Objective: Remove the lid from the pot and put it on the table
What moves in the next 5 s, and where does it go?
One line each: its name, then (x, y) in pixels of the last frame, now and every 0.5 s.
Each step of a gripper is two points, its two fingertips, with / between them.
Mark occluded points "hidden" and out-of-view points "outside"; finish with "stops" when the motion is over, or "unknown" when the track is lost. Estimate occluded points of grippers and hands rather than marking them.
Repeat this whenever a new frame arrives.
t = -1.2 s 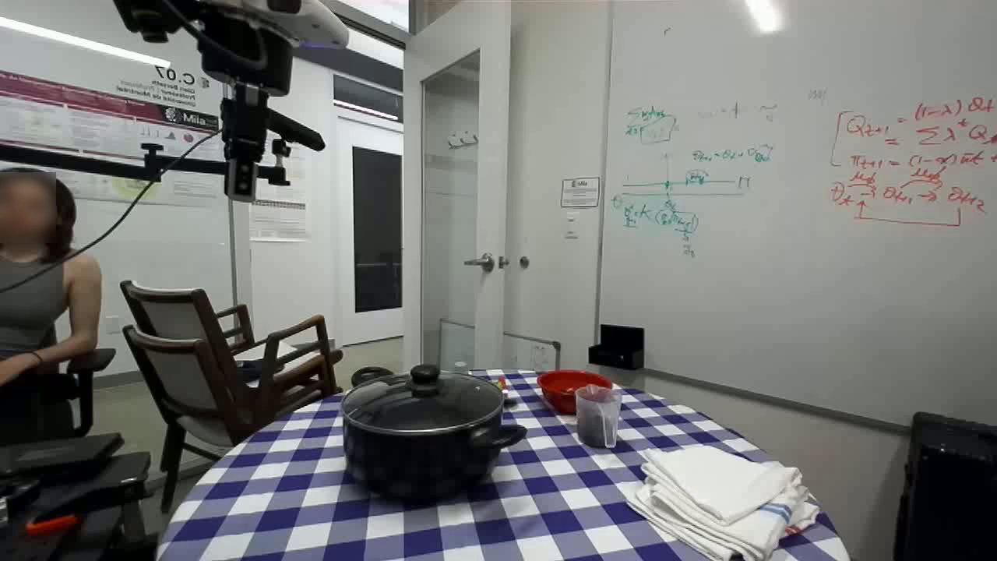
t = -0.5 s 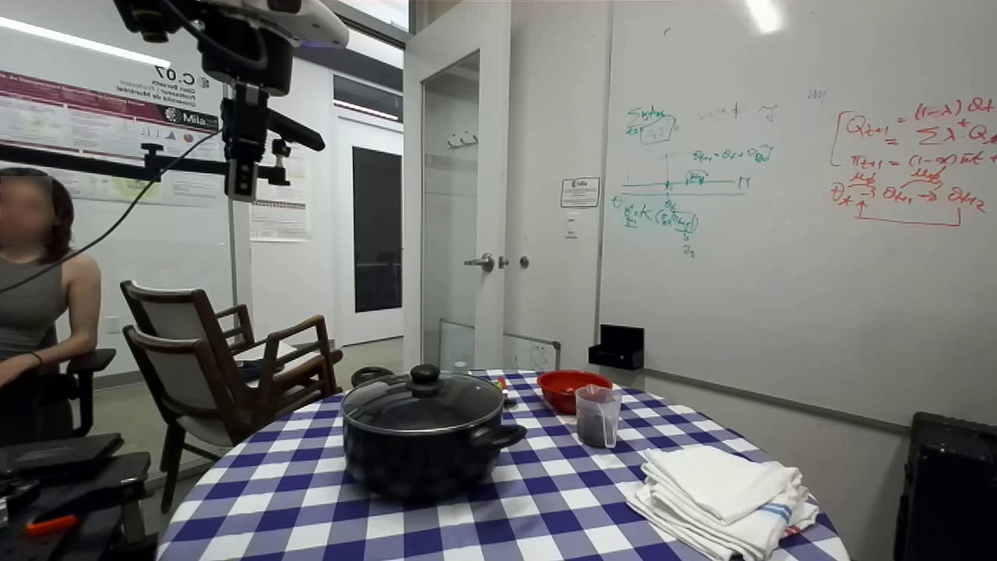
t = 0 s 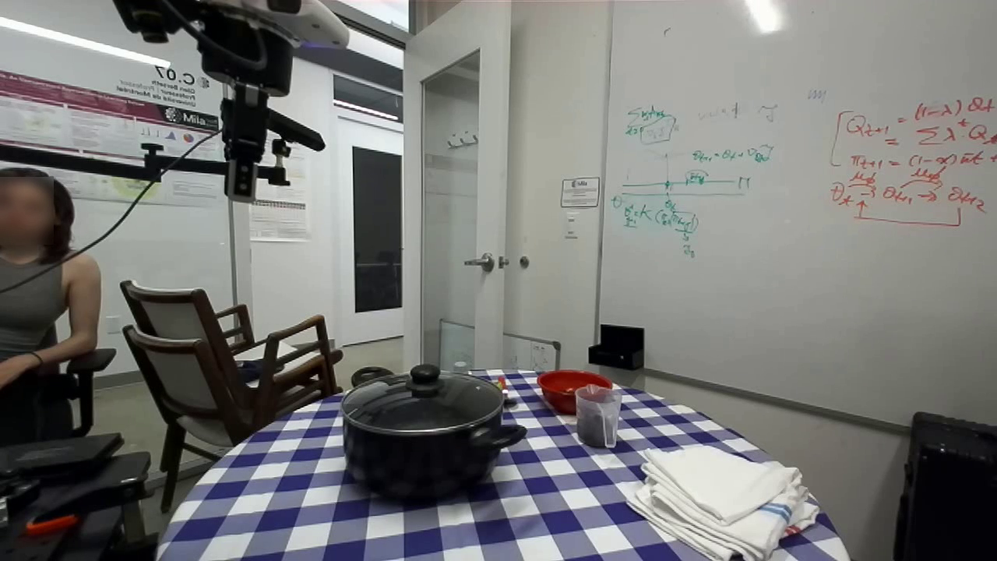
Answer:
gripper: (242, 202)/(237, 200) (255, 241)/(243, 229) (402, 326)/(365, 313) (471, 363)/(432, 346) (469, 353)/(430, 333) (441, 363)/(406, 342) (431, 384)/(403, 366) (430, 387)/(405, 371) (440, 383)/(416, 369) stops

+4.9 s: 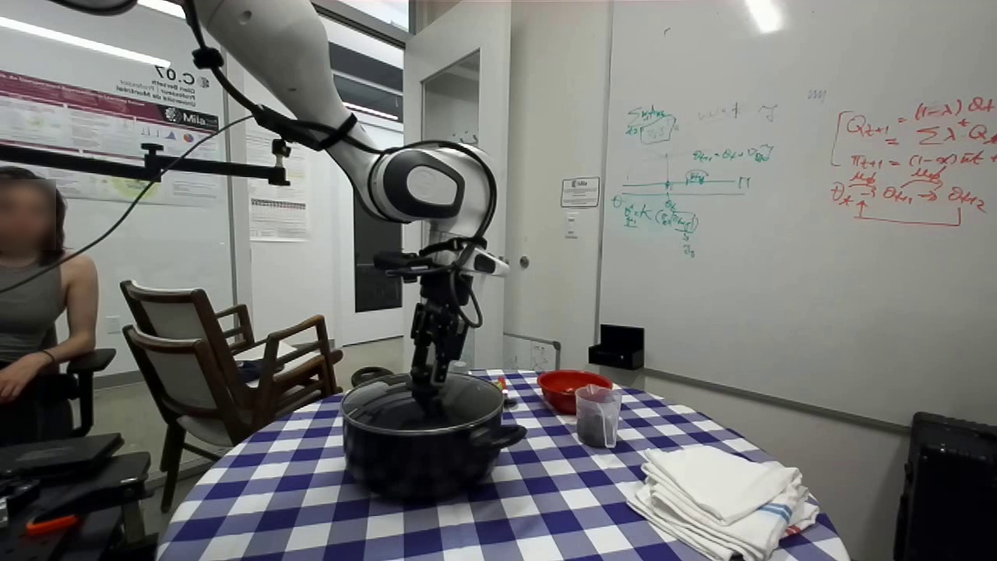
glass lid with black knob: (424, 400) (425, 399) (439, 377) (444, 333) (370, 375) (279, 443) (232, 512) (260, 546) (330, 556) (354, 556) (355, 558)
gripper: (437, 386)/(418, 372) (432, 384)/(420, 374) (453, 362)/(436, 352) (455, 310)/(435, 305) (385, 350)/(376, 339) (277, 406)/(294, 386) (226, 487)/(266, 458) (244, 542)/(287, 503) outside/(349, 523) outside/(369, 533) outside/(362, 510)

